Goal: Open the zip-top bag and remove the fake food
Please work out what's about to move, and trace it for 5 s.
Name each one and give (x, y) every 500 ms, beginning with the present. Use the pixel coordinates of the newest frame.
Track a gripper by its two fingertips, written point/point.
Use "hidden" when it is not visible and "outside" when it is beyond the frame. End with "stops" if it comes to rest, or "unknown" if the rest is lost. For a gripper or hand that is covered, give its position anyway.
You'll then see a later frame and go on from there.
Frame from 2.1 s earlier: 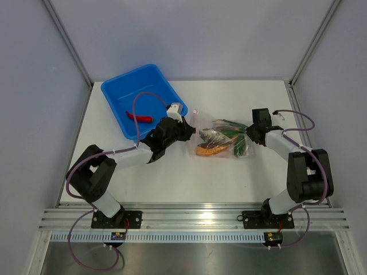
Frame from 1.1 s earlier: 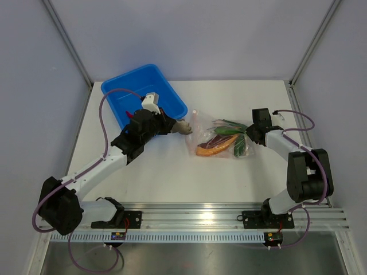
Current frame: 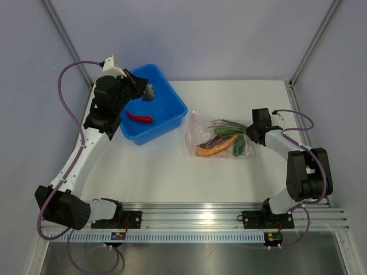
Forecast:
grey toy fish: (148, 92) (138, 95) (154, 110) stops
pinkish toy egg: (218, 124) (218, 124) (218, 124) (218, 124) (215, 125) (211, 126) (210, 127) stops
green toy pepper: (227, 131) (227, 131) (227, 131) (226, 131) (224, 132) (221, 133) stops
robot's left gripper: (147, 80)/(147, 80) (137, 82)/(137, 82) (137, 90)/(142, 88) (142, 98)/(152, 95) (159, 135)/(169, 133) (177, 141)/(186, 141) (184, 144)/(189, 143) (181, 145)/(186, 144) (180, 142)/(185, 140) (187, 146)/(191, 145) (196, 145)/(201, 144)
robot's right gripper: (249, 134)/(249, 134) (249, 133)/(249, 133) (249, 133)/(249, 133) (248, 133)/(248, 133) (246, 132)/(246, 132) (242, 130)/(242, 130) stops

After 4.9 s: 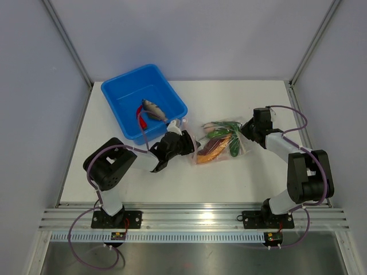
clear zip-top bag: (216, 140) (217, 140) (218, 140) (220, 141) (221, 142) (221, 143) (217, 142) (217, 135) (218, 133) (220, 132) (222, 132)
orange and dark red toy meat slice: (214, 149) (214, 150) (214, 150) (215, 151) (216, 152) (217, 153) (210, 152) (206, 142) (207, 139) (210, 138) (213, 136)
dark green toy cucumber: (235, 146) (234, 145) (234, 145) (234, 145) (235, 146) (236, 146) (236, 146) (234, 144) (235, 141) (238, 138) (242, 135)
toy spring onion: (225, 125) (225, 125) (224, 125) (224, 126) (224, 126) (224, 127) (226, 127) (227, 123) (226, 120) stops
robot's left gripper: (195, 145)/(200, 144) (199, 147)/(205, 146) (198, 151)/(203, 150) (198, 155)/(205, 155) (202, 159)/(206, 159) (204, 160)/(205, 160) (195, 155)/(196, 155) (191, 139)/(191, 139) (192, 136)/(193, 136) (196, 137)/(197, 137) (200, 137)/(201, 137)
robot's right gripper: (240, 130)/(240, 130) (240, 129)/(240, 129) (239, 129)/(239, 129) (239, 129)/(239, 129) (240, 129)/(240, 129) (240, 129)/(240, 129) (244, 132)/(244, 132) (244, 131)/(244, 131) (240, 126)/(247, 133) (225, 123)/(236, 128) (212, 129)/(223, 131)

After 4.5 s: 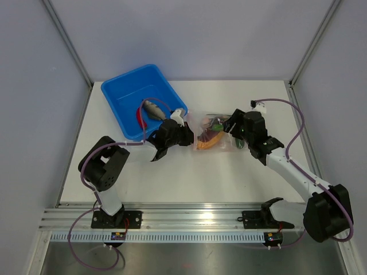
clear zip-top bag: (220, 132) (222, 132) (225, 132) (227, 131) stops
orange and dark red toy meat slice: (210, 138) (213, 136) (218, 134) (222, 132) (224, 132) stops
dark green toy cucumber: (239, 138) (242, 135) (244, 134) stops
green toy pepper: (221, 127) hidden hidden (235, 129) (237, 133) (238, 133) (236, 133) stops
toy spring onion: (225, 118) (227, 118) (229, 117) (231, 118) (232, 118) stops
robot's left gripper: (197, 137)/(198, 137) (201, 137)/(201, 137) (203, 137)/(203, 137) (206, 136)/(206, 136) (207, 138)/(207, 138) (207, 138)/(207, 138) (204, 140)/(207, 140) (206, 148)/(211, 147) (209, 152)/(213, 151) (211, 150)/(212, 149) (206, 144)/(206, 144)
robot's right gripper: (224, 123)/(235, 128) (210, 130)/(221, 132) (201, 144)/(213, 143) (201, 151)/(213, 148) (203, 146)/(214, 144) (208, 145)/(211, 145) (209, 145)/(211, 145) (209, 145)/(211, 145) stops

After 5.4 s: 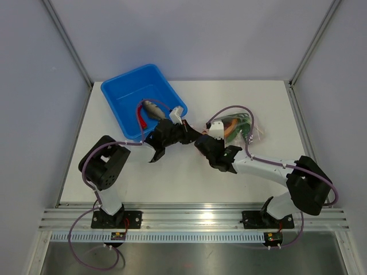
orange and dark red toy meat slice: (222, 129) (213, 138) (202, 143) (184, 141) (164, 133) (155, 118) (146, 104) (142, 107) (152, 118) stops
robot's left gripper: (202, 135)/(202, 135) (192, 148)/(192, 148) (183, 139)/(183, 139) (179, 128)/(179, 128) (165, 92)/(165, 92) (138, 67)/(138, 67) (126, 64)/(126, 64) (135, 86)/(138, 83) (132, 91)/(139, 84) (154, 113)/(161, 108) (175, 138)/(185, 137)

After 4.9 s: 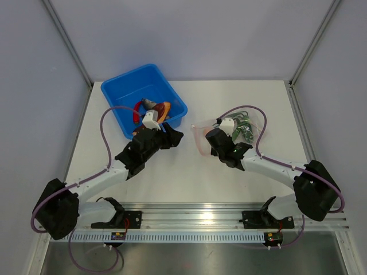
robot's left gripper: (173, 135)/(182, 134) (188, 141)/(199, 142) (194, 142)/(204, 142) (186, 144)/(196, 143) (182, 146)/(191, 144) (184, 148)/(192, 146) (194, 146)/(202, 145) (198, 146)/(206, 144) (200, 143)/(210, 140) (200, 141)/(211, 137) (202, 139)/(212, 135)
robot's right gripper: (216, 146)/(216, 146) (214, 145)/(219, 146) (211, 145)/(220, 145) (208, 146)/(218, 145) (204, 145)/(216, 142) (211, 143)/(211, 143) stops

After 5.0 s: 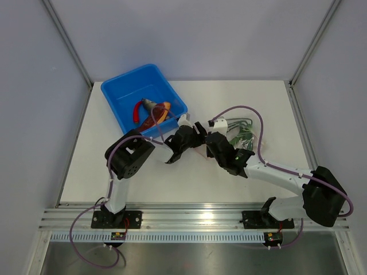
pinkish toy egg: hidden hidden hidden (202, 144) (196, 139) (180, 127) (156, 117) (143, 113) (147, 119) (152, 124) hidden
green toy pepper: (235, 140) (235, 140) (234, 140) (239, 135) stops
robot's left gripper: (202, 138)/(211, 135) (202, 137)/(209, 135) (201, 140)/(207, 138) (199, 147)/(204, 145) (194, 141)/(200, 139) (179, 125)/(187, 124) (147, 111)/(153, 107) (140, 115)/(146, 111) (139, 120)/(146, 114) (142, 123)/(151, 116) (159, 128)/(169, 125)
robot's right gripper: (210, 144)/(210, 144) (210, 144)/(210, 144) (212, 144)/(212, 144) (218, 141)/(218, 141) stops

